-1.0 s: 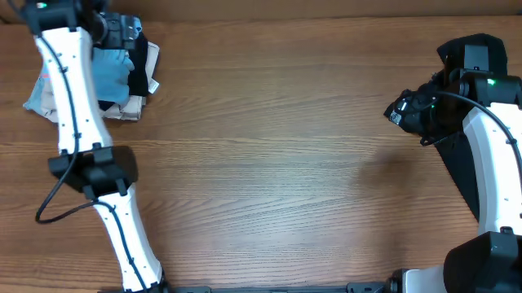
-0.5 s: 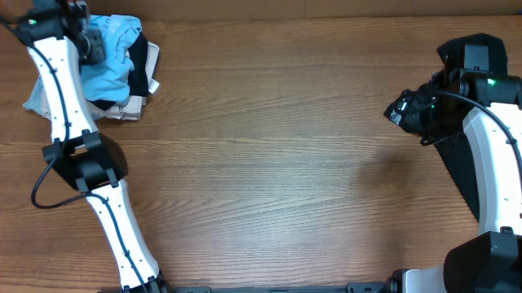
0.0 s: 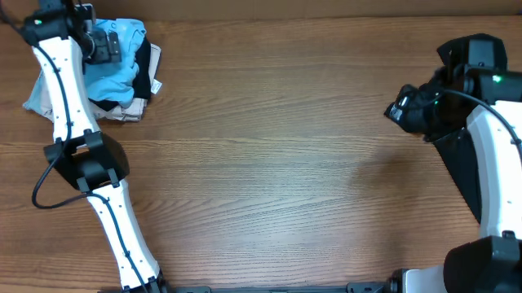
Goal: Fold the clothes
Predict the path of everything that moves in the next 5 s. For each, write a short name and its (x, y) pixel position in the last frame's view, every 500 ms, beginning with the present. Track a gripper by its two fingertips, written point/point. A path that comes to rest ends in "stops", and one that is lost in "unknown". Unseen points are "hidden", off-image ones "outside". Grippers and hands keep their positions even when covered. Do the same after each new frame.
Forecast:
robot's left gripper: (79, 59)/(117, 54) outside/(57, 1) (3, 14)/(65, 8) (3, 14)/(65, 8) (3, 14)/(65, 8) (3, 14)/(65, 8) (3, 14)/(65, 8) (3, 14)/(65, 8) (3, 14)/(65, 8) (56, 32)/(113, 31) (103, 122)/(157, 125)
robot's right gripper: (391, 114)/(429, 134) (423, 87)/(473, 108) (437, 127)/(488, 143) (445, 85)/(498, 104) (387, 131)/(428, 130) (365, 164)/(406, 158) (364, 169)/(406, 162) stops

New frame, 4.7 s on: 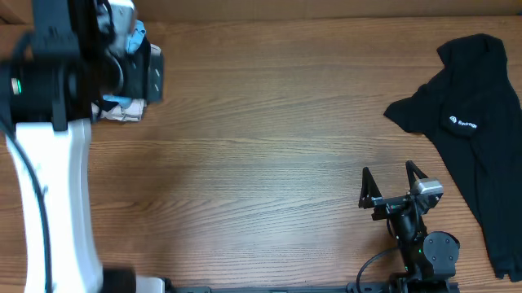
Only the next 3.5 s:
robot's left gripper: (103, 71)/(158, 77) (106, 118)/(160, 122) (137, 147)/(186, 156) (145, 167)/(191, 174) stops

